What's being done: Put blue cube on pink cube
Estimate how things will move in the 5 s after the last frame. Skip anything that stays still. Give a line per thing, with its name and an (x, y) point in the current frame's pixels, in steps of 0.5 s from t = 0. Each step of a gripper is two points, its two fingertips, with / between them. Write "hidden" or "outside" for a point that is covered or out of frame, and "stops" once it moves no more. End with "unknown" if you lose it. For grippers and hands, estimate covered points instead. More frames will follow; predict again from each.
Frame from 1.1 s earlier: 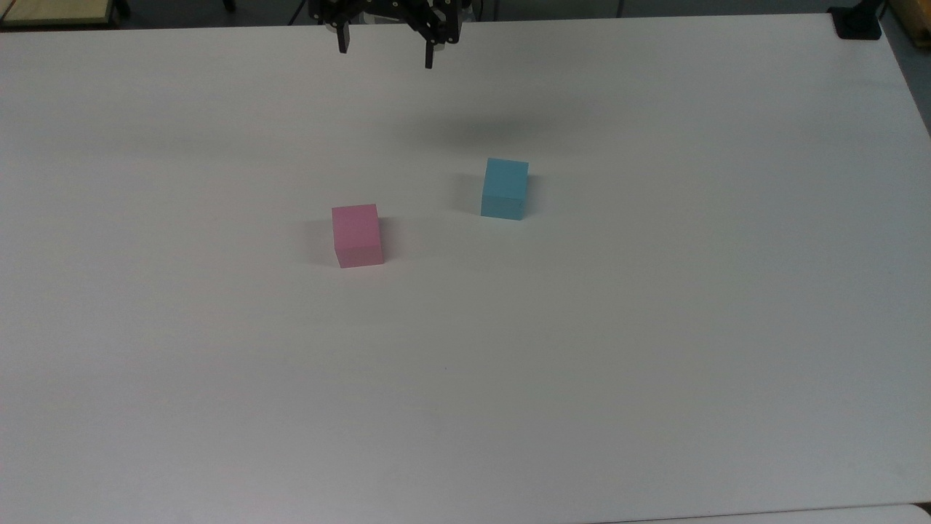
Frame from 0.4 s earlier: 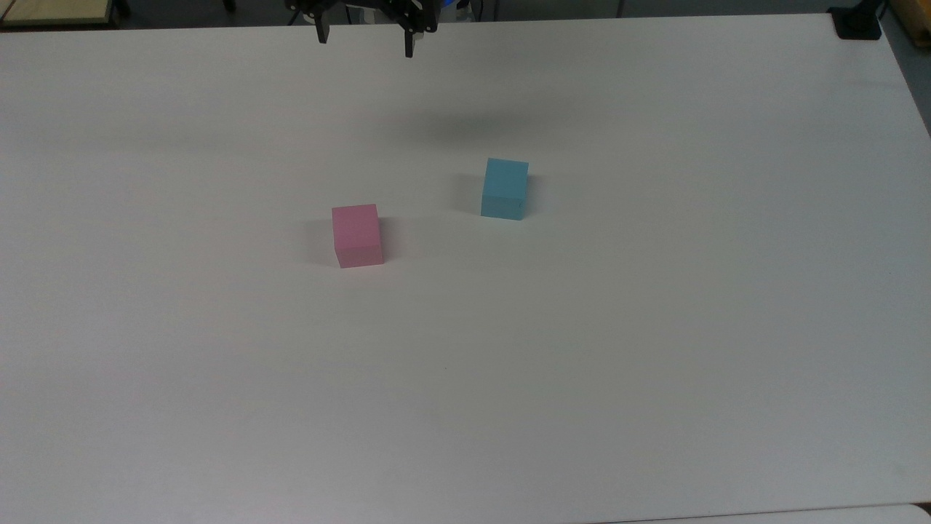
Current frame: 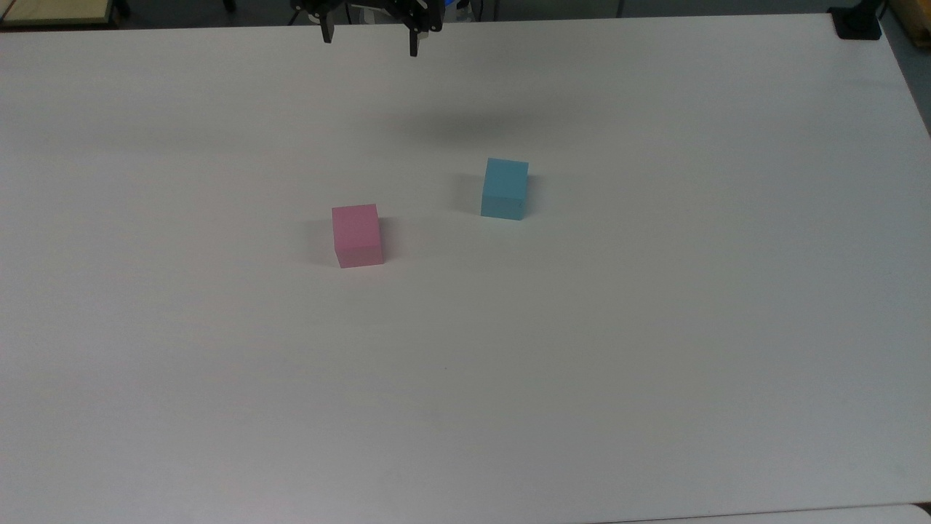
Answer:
gripper: (336, 38)/(416, 55) (336, 44)/(416, 60) (336, 60)/(415, 75) (377, 88)/(455, 99) (495, 83)/(571, 95) (505, 104)/(581, 116) (495, 154)/(562, 165) (481, 174)/(542, 183) (483, 188)/(543, 196) (494, 193)/(531, 198) (495, 191)/(534, 196)

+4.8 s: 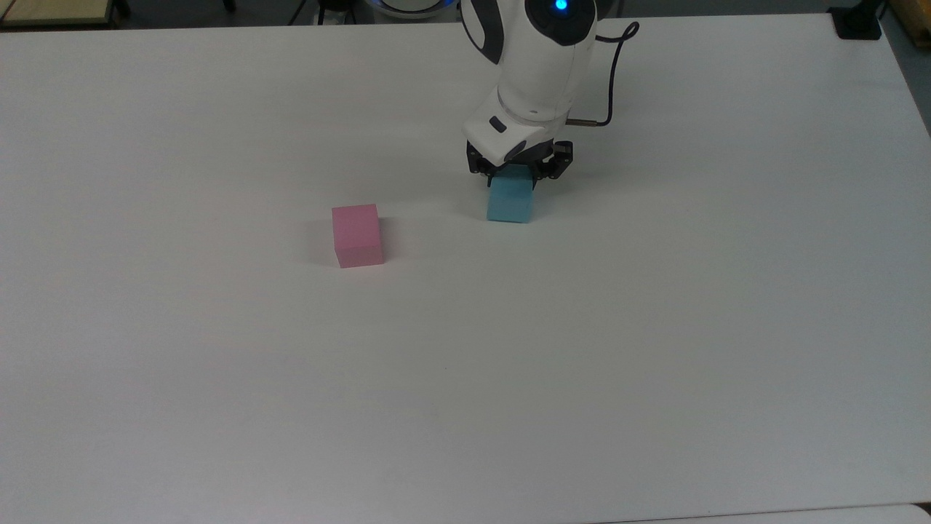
blue cube: (511, 192) (512, 169) (513, 106) (456, 92) (335, 110) (327, 145) (336, 193) (356, 211) stops
gripper: (494, 193)/(532, 198) (495, 169)/(536, 176) (499, 102)/(545, 111) (450, 85)/(500, 94) (306, 101)/(356, 111) (307, 131)/(357, 141) (315, 190)/(360, 199) (335, 204)/(377, 211) (337, 207)/(379, 214) (321, 201)/(388, 213) (303, 135)/(383, 150)

